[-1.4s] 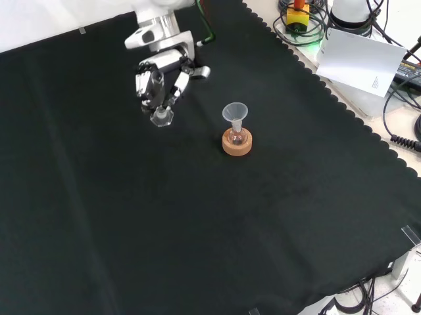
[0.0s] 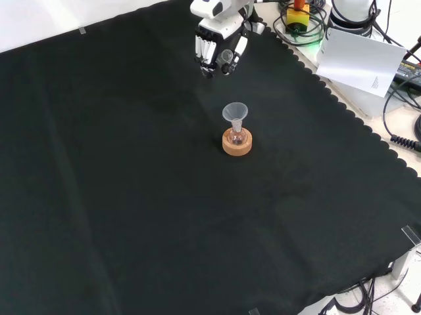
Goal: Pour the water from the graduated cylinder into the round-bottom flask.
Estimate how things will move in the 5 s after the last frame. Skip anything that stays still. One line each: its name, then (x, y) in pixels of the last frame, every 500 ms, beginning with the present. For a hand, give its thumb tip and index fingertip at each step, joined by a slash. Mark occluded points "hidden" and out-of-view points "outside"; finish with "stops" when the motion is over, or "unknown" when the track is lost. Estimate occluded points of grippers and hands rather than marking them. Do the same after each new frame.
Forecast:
clear graduated cylinder: (222, 60) (223, 65) (223, 70) (223, 71) (222, 72) (222, 69) (224, 76) (223, 76) (222, 75) stops
white five-fingered robot hand: (227, 70)/(210, 73) (230, 76)/(214, 78) (232, 79)/(216, 83) (233, 79)/(216, 86) (233, 79)/(216, 86) (233, 73)/(215, 81) (235, 81)/(219, 89) (235, 82)/(218, 90) (234, 81)/(216, 89) stops

